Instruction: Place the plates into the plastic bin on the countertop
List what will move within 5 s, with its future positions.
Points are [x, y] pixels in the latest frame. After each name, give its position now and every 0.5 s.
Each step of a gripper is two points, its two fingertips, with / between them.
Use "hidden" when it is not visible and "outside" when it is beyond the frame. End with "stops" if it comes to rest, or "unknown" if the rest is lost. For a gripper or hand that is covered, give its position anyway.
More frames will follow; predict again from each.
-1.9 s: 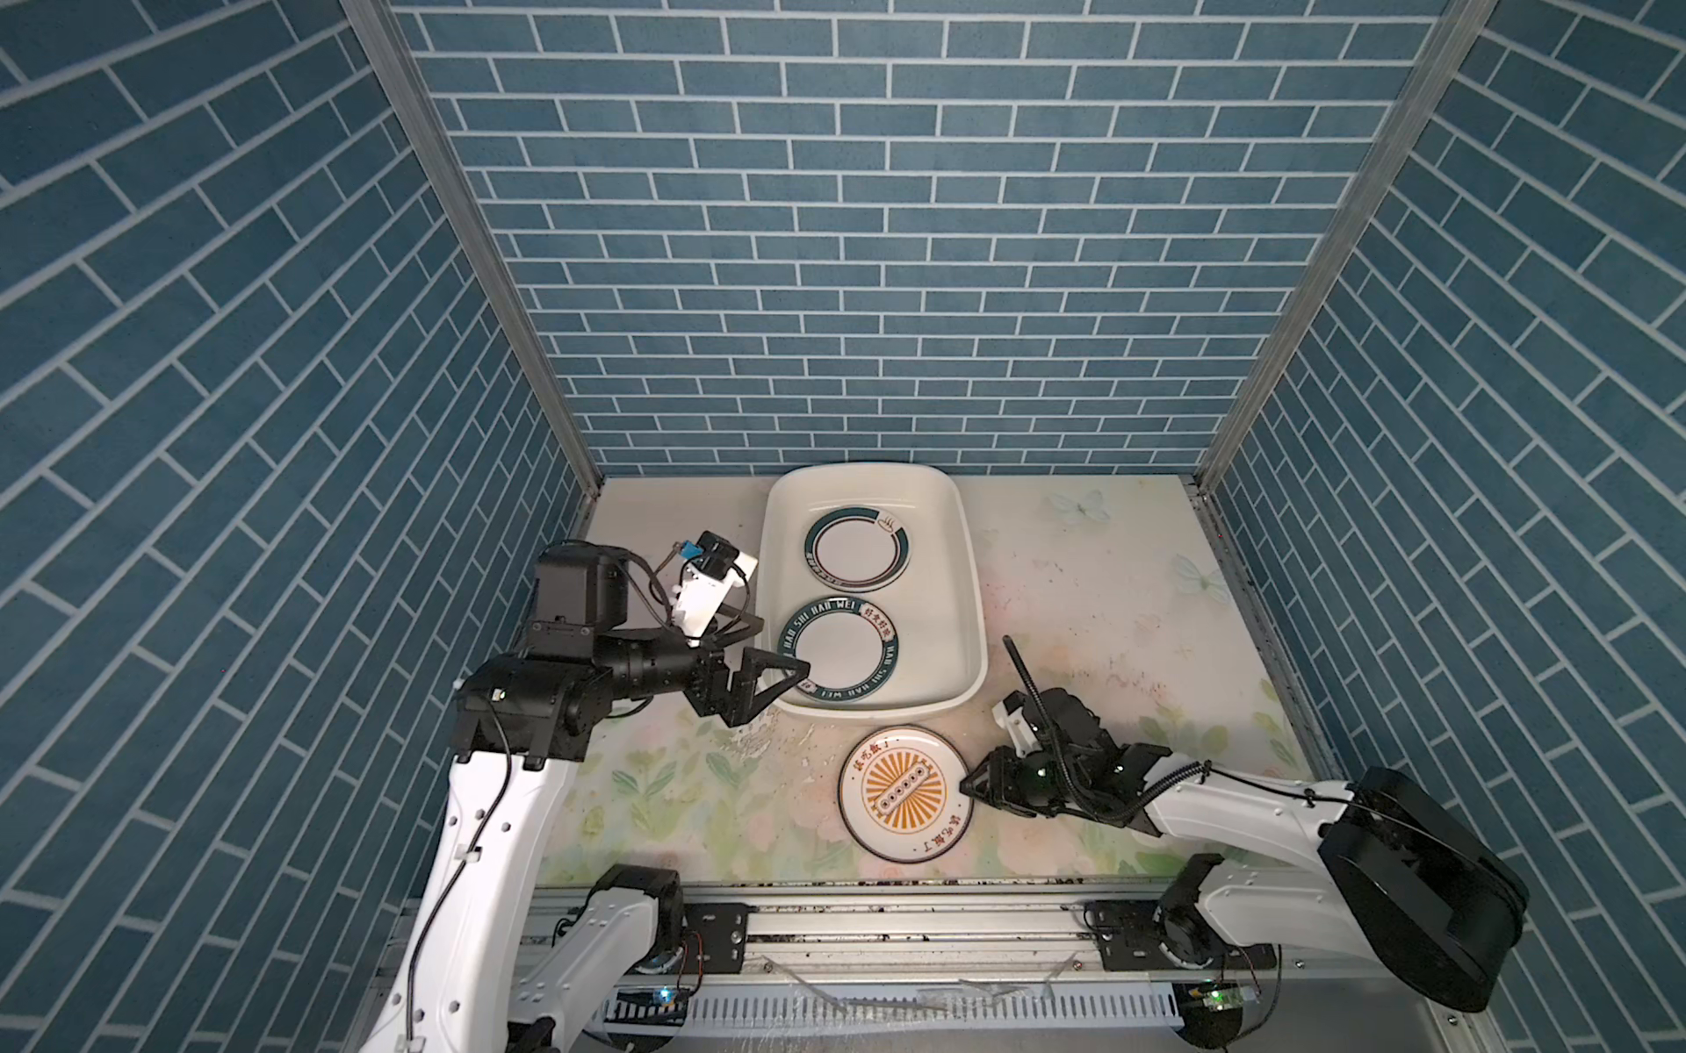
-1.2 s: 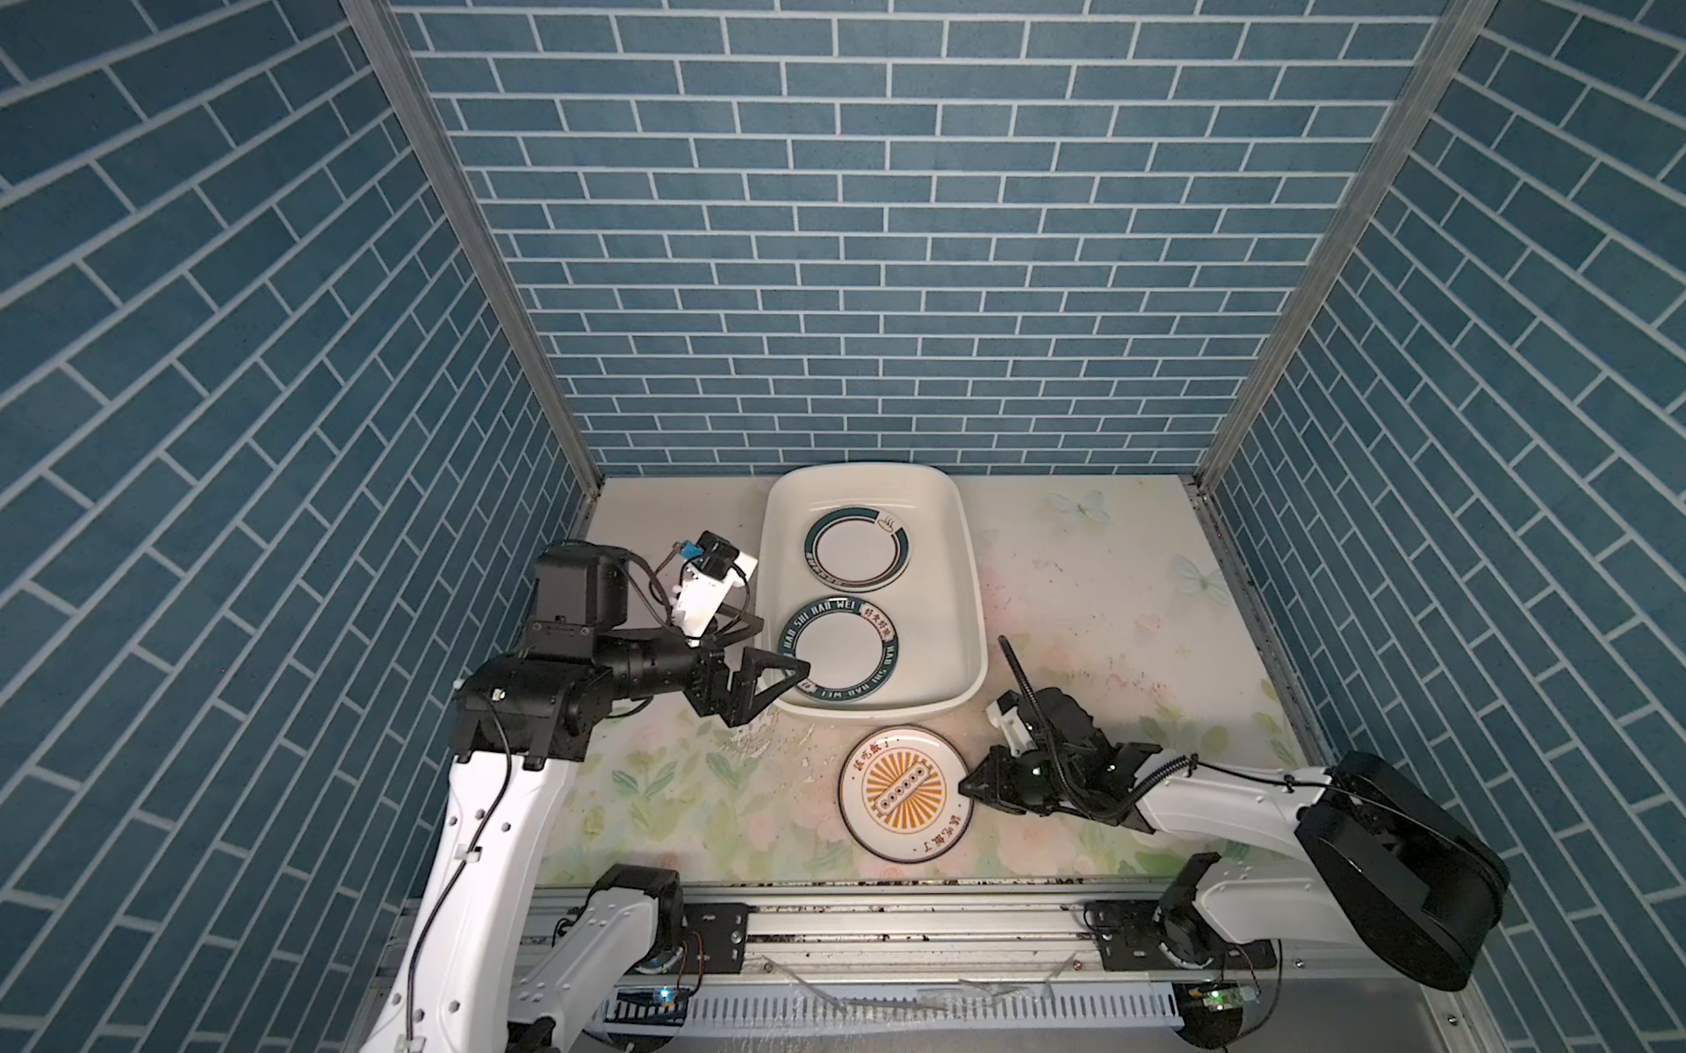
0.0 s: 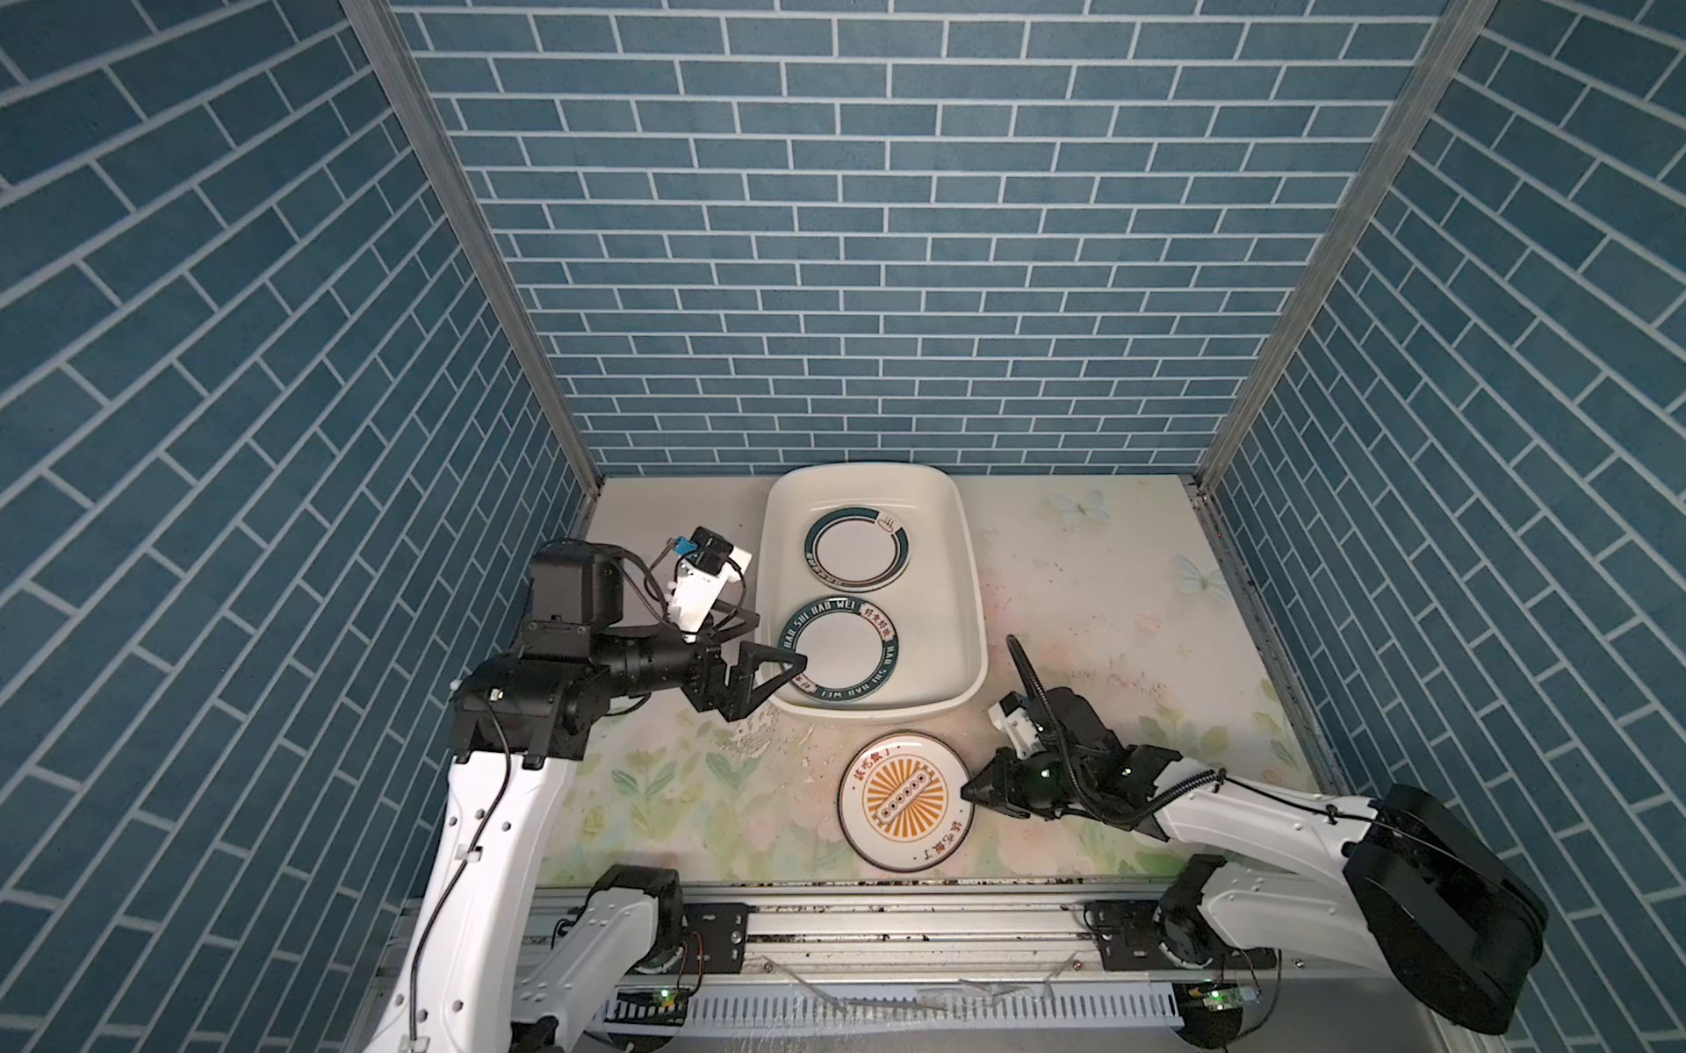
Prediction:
orange sunburst plate: [906, 800] [903, 809] [890, 817] [865, 809] [821, 735] [814, 621] [840, 569] [859, 537] stops
robot's left gripper: [758, 620]/[803, 662] [755, 616]/[801, 656] [752, 608]/[798, 646] [750, 603]/[797, 642] [716, 571]/[771, 611] stops
robot's right gripper: [963, 796]/[965, 796] [961, 799]/[963, 799] [953, 802]/[955, 802] [928, 786]/[930, 786] [872, 710]/[873, 711] [874, 593]/[875, 593] [891, 543]/[892, 543] [906, 533]/[907, 533] stops

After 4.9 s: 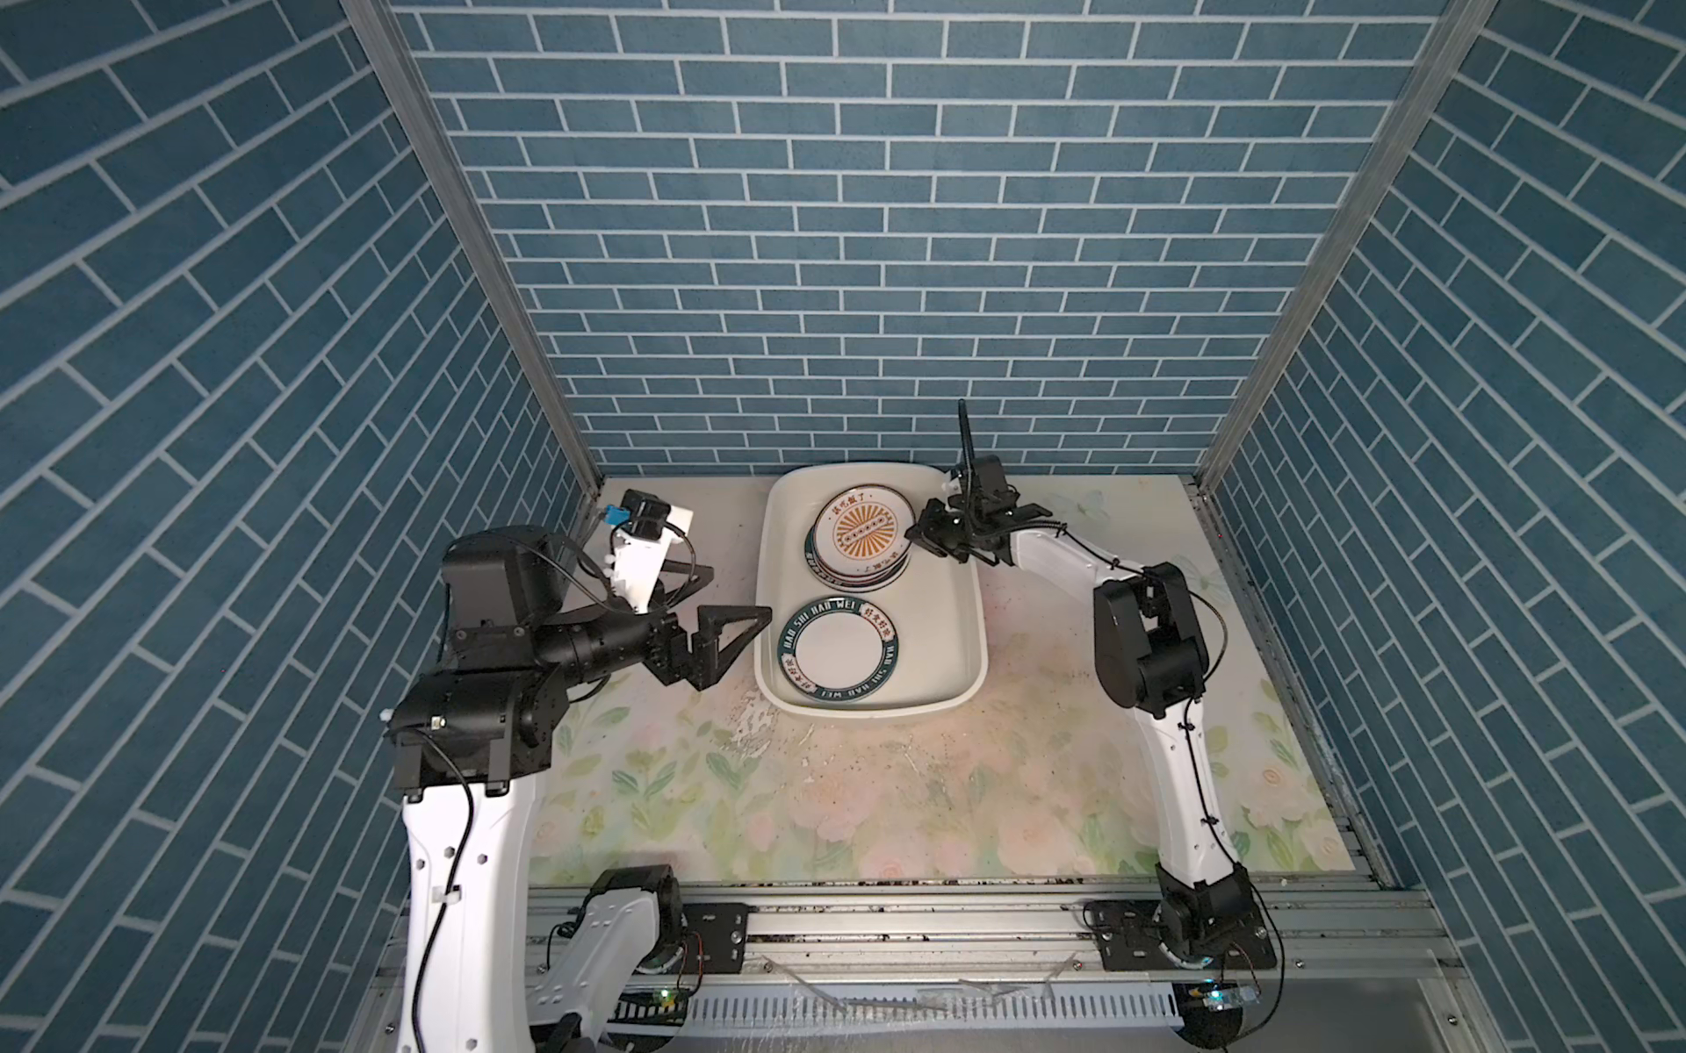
robot's right gripper: [906, 533]/[908, 534] [903, 535]/[905, 536] [900, 539]/[902, 540] [900, 539]/[902, 541] [899, 543]/[902, 546] [894, 553]/[902, 558] [894, 556]/[903, 562] [894, 563]/[904, 569] [895, 563]/[904, 569] [892, 548]/[901, 554] [890, 523]/[900, 529]

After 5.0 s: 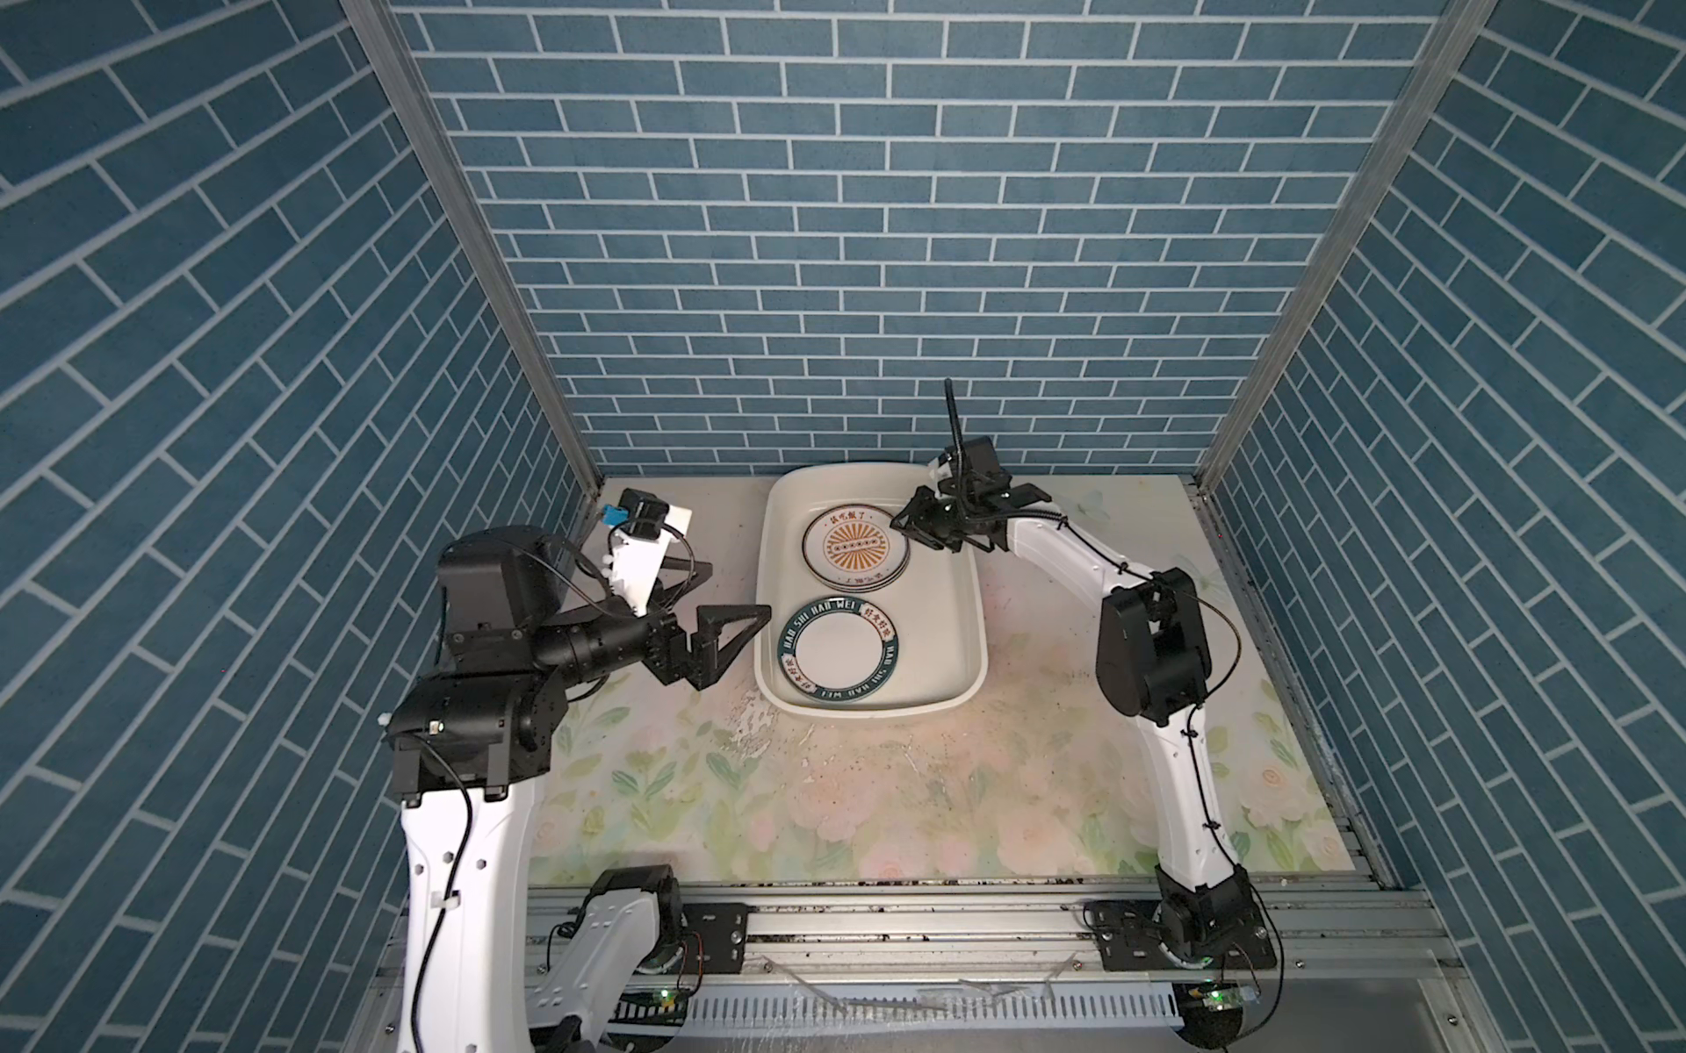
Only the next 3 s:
robot's left gripper: [711, 568]/[767, 610] [672, 572]/[741, 594] [637, 585]/[710, 585] [616, 609]/[686, 600] [632, 637]/[697, 627] [653, 629]/[716, 629] [672, 607]/[733, 615]
robot's right gripper: [890, 523]/[900, 529] [946, 472]/[974, 478] [1037, 525]/[1101, 534] [1131, 570]/[1200, 588] [1155, 640]/[1223, 661] [1142, 607]/[1206, 622] [1134, 614]/[1197, 627]

